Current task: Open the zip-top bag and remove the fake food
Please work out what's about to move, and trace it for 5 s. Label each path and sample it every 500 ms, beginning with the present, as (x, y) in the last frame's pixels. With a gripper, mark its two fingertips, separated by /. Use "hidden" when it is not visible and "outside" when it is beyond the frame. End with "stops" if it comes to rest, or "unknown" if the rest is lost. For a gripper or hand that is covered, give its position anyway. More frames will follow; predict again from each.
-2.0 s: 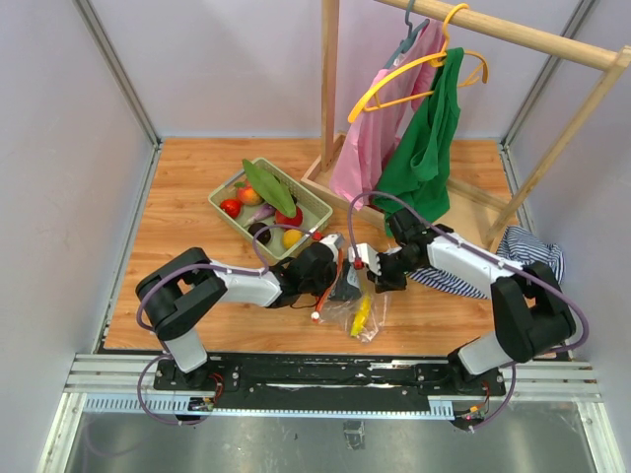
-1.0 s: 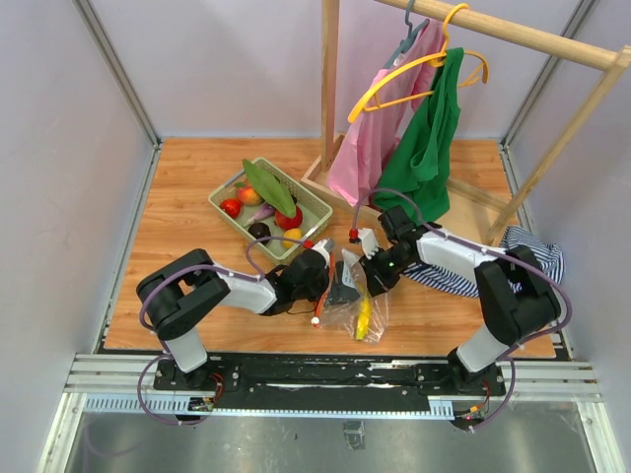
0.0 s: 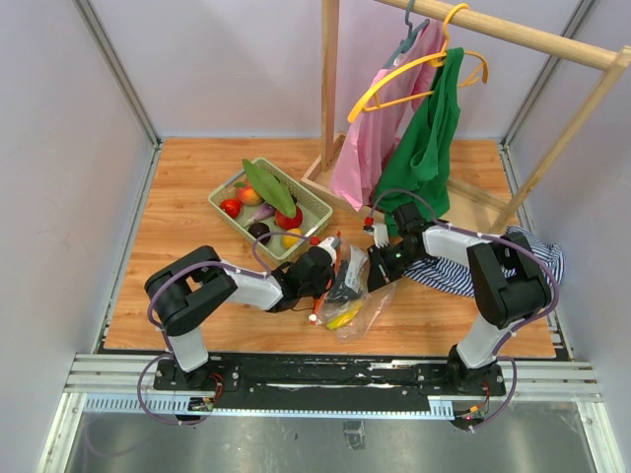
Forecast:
clear zip-top bag: (354, 294) (355, 297) (354, 298) (356, 300) (357, 298) (351, 295) (342, 295) (336, 296) stops
yellow toy banana: (346, 314) (356, 318) (357, 321) (360, 324) (359, 321) (345, 315) (338, 311) (339, 310) (342, 313) (344, 318) (347, 314)
robot's left gripper: (355, 297)/(365, 296) (353, 300)/(366, 300) (351, 303)/(364, 304) (352, 304)/(365, 304) (356, 304)/(372, 305) (348, 298)/(359, 300) (332, 289)/(338, 293) (330, 281)/(339, 288) (335, 290)/(348, 292) (339, 294)/(349, 294) (339, 298)/(351, 297)
robot's right gripper: (366, 290)/(366, 290) (365, 290)/(365, 289) (362, 292)/(363, 292) (361, 293)/(361, 293) (362, 291)/(363, 291) (363, 285)/(364, 285) (371, 264)/(376, 256) (370, 276)/(377, 257) (359, 289)/(365, 279) (363, 290)/(364, 289) (357, 277)/(357, 276)

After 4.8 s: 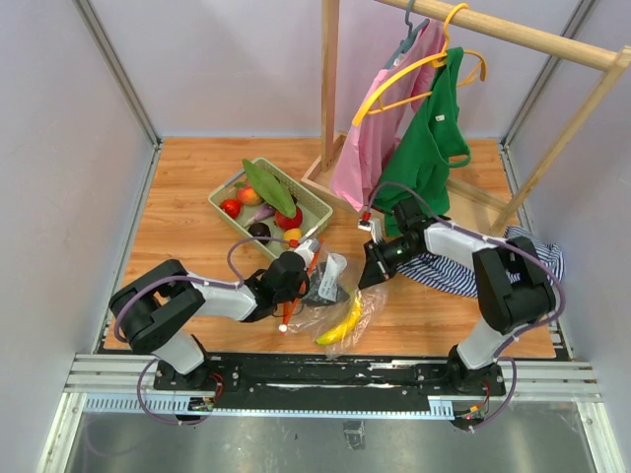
yellow toy banana: (343, 320) (354, 306) (359, 310) (361, 311) (361, 314) (361, 320) (362, 322) (362, 323) (361, 318) (352, 316) (348, 318)
robot's left gripper: (339, 297)/(350, 297) (343, 296)/(357, 298) (349, 303)/(362, 305) (351, 300)/(363, 301) (351, 301)/(363, 302) (353, 307)/(364, 308) (354, 309)/(365, 308) (353, 308)/(364, 305) (350, 301)/(362, 297) (350, 300)/(362, 296) (348, 302)/(359, 301)
robot's right gripper: (359, 286)/(359, 286) (355, 273)/(355, 272) (355, 272)/(356, 271) (384, 266)/(393, 247) (387, 318)/(385, 315) (376, 311)/(374, 309) (365, 299)/(365, 298) (360, 298)/(360, 297) (359, 295)/(360, 295) (364, 308)/(364, 308) (361, 308)/(361, 307)

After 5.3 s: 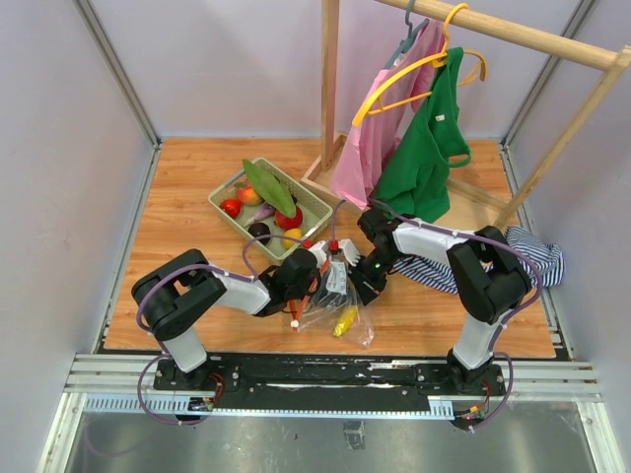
clear zip-top bag: (336, 301) (337, 300) (338, 299) (331, 301) (325, 294) (324, 284) (330, 272) (332, 267) (330, 264) (329, 262) (332, 257)
yellow toy banana: (346, 318) (345, 317) (344, 315) (338, 312) (334, 297) (336, 281) (346, 267) (343, 264) (323, 268) (304, 272) (309, 264)
robot's left gripper: (344, 301)/(359, 301) (342, 299)/(359, 300) (350, 299)/(360, 300) (341, 301)/(349, 301) (329, 300)/(336, 301) (335, 277)/(340, 283) (352, 264)/(356, 272) (356, 269)/(361, 279) (346, 273)/(349, 280) (315, 259)/(319, 263) (311, 257)/(318, 261)
robot's right gripper: (359, 307)/(360, 306) (359, 305)/(359, 305) (362, 303)/(362, 302) (356, 294)/(357, 293) (363, 279)/(366, 272) (364, 290)/(364, 264) (355, 287)/(353, 266) (353, 280)/(353, 279) (356, 276)/(356, 275) (366, 264)/(366, 263) (368, 269)/(368, 257)

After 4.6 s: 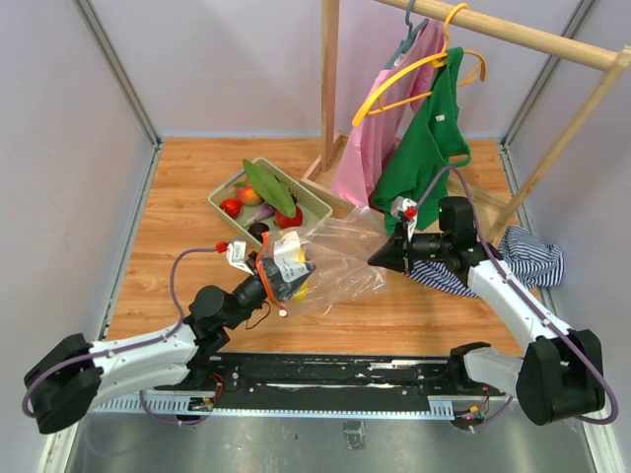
yellow toy banana: (299, 273) (312, 260) (313, 267) (318, 267) (309, 264) (305, 266) (284, 248) (249, 213) (260, 212) (265, 217) (267, 226)
robot's left gripper: (308, 259)/(313, 262) (318, 260)/(325, 265) (322, 277)/(329, 286) (331, 284)/(335, 295) (315, 274)/(320, 284) (312, 273)/(317, 285) (300, 253)/(307, 265) (254, 191)/(263, 193) (261, 202)/(267, 196) (250, 207)/(269, 184) (243, 197)/(263, 176)
robot's right gripper: (369, 261)/(369, 260) (372, 279)/(369, 251) (377, 279)/(368, 236) (352, 265)/(345, 234) (358, 258)/(358, 256) (356, 256)/(356, 255) (358, 260)/(358, 258) (364, 255)/(364, 254) stops

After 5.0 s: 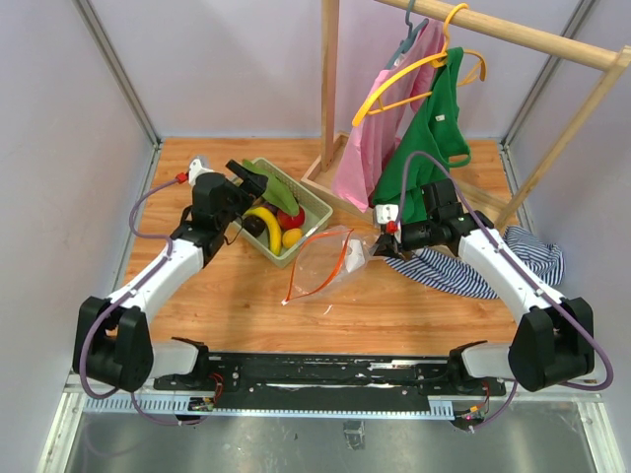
clear zip-top bag: (330, 260) (331, 259) (331, 258) (348, 258) (379, 305) stops
robot's left gripper: (243, 197)/(264, 176) (263, 199)/(281, 197) (273, 221)/(286, 236) (266, 238)/(281, 249) (263, 244)/(278, 252) (257, 239)/(277, 243) (226, 163)/(259, 168) (212, 112)/(248, 123) (221, 122)/(255, 134) (224, 125)/(258, 138) (226, 125)/(259, 138)
robot's right gripper: (369, 253)/(369, 252) (368, 252)/(368, 251) (367, 252)/(366, 250) (385, 248)/(385, 247) (409, 274)/(412, 259) (430, 238)/(450, 207) (456, 174)/(496, 144) (467, 140)/(514, 110) (462, 140)/(505, 114) stops

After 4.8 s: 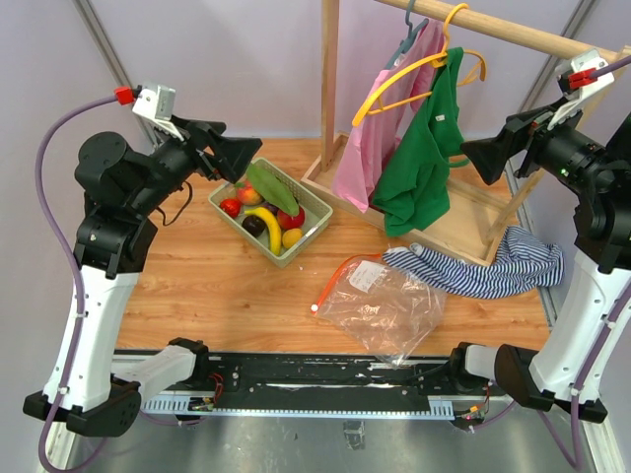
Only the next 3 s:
robot's left gripper: (225, 125)/(259, 138) (227, 127)/(260, 140) (227, 127)/(260, 140) (226, 128)/(260, 140) (232, 136)/(264, 146) (231, 138)/(263, 148) (233, 141)/(264, 152)
robot's right gripper: (463, 143)/(506, 119) (463, 147)/(505, 121) (471, 154)/(511, 126) (473, 153)/(513, 125) (473, 153)/(513, 126) (471, 160)/(511, 132) (475, 161)/(513, 134)

